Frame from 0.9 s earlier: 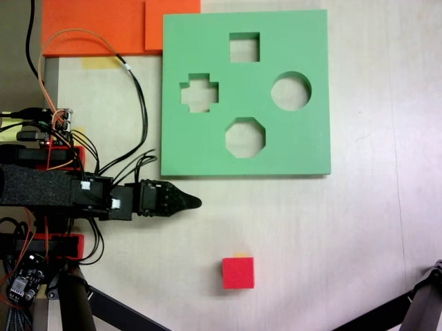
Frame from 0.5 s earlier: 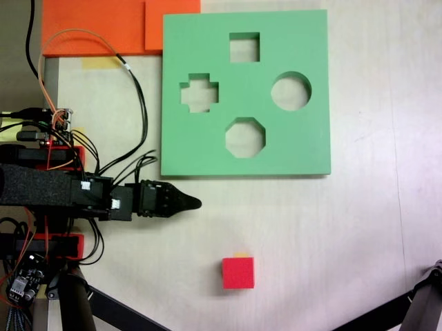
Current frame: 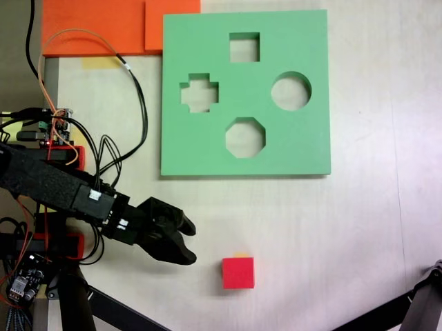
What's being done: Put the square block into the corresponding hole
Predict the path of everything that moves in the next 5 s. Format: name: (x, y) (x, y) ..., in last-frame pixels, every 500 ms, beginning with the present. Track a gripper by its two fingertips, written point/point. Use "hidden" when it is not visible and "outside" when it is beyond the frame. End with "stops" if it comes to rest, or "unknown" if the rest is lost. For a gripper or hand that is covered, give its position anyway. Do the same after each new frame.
red square block: (238, 273) (238, 273) (238, 273) (238, 273) (233, 267) (229, 260) (228, 220) (233, 128) (239, 52) (244, 40) (245, 42)
gripper: (198, 259)/(197, 241) (202, 275)/(204, 248) (225, 293)/(223, 247) (234, 303)/(231, 257) (238, 299)/(237, 261) (237, 282)/(237, 256) (224, 249)/(227, 221) (236, 102)/(235, 75) (238, 66)/(238, 40) (244, 58)/(242, 33) (246, 63)/(245, 39)

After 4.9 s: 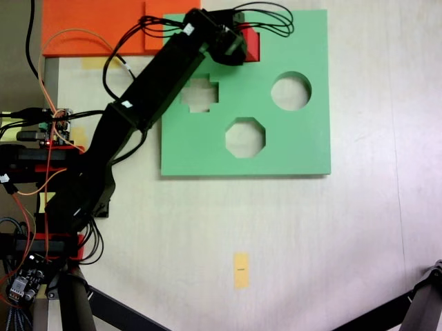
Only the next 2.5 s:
gripper: (246, 62)/(245, 38) (254, 71)/(249, 30) (259, 80)/(219, 59) (288, 205)/(270, 194) (216, 194)/(202, 197) (206, 194)/(192, 197)

